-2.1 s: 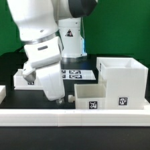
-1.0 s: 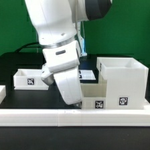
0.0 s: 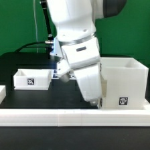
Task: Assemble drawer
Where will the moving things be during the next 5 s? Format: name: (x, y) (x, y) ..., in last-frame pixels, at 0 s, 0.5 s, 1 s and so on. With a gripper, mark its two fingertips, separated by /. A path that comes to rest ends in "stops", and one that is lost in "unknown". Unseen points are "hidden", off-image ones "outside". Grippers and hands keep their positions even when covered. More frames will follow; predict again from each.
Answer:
gripper: (93, 103)/(89, 90) (67, 98)/(66, 86) (41, 77)/(45, 69) (33, 74)/(41, 65) (30, 72)/(46, 65) (30, 72)/(50, 66) (32, 69)/(53, 66) (35, 74)/(56, 73) (36, 76)/(56, 74) (36, 82)/(56, 80) (39, 82)/(54, 81)

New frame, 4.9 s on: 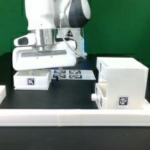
white drawer with knob: (32, 79) (32, 80) (33, 79) (50, 75) (51, 76) (56, 77) (63, 77) (70, 77) (72, 78) (74, 80) (81, 81)
gripper: (37, 82)/(55, 81) (46, 82)/(47, 82) (48, 81)/(49, 81) (64, 75)/(65, 75) (64, 75)/(65, 75) (65, 75)/(66, 75) (65, 77)/(65, 76) (70, 77)/(70, 77) (70, 77)/(71, 77) (71, 80)/(72, 79) (77, 80)/(77, 79)

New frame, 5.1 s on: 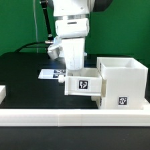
white drawer with knob: (82, 81) (84, 82) (87, 82) (88, 82) (87, 82) (87, 82) (87, 81) (89, 81) (92, 81) (92, 83) (92, 83)
gripper: (76, 80)/(76, 79) (77, 81)/(77, 80) (80, 81)/(80, 80) (82, 81)/(81, 80) (81, 81)/(81, 80) (81, 81)/(81, 80) (80, 81)/(80, 80) (82, 81)/(82, 80) (84, 81)/(84, 81) (84, 75)/(83, 72) (68, 58)/(66, 55)

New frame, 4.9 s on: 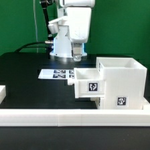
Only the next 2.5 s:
white drawer with knob: (92, 83) (92, 83) (93, 83) (98, 83) (105, 83) (112, 83)
gripper: (74, 59)/(72, 56) (56, 72)/(55, 66) (62, 86)/(60, 78) (73, 87)/(71, 79) (90, 87)/(86, 78) (78, 86)/(76, 77)

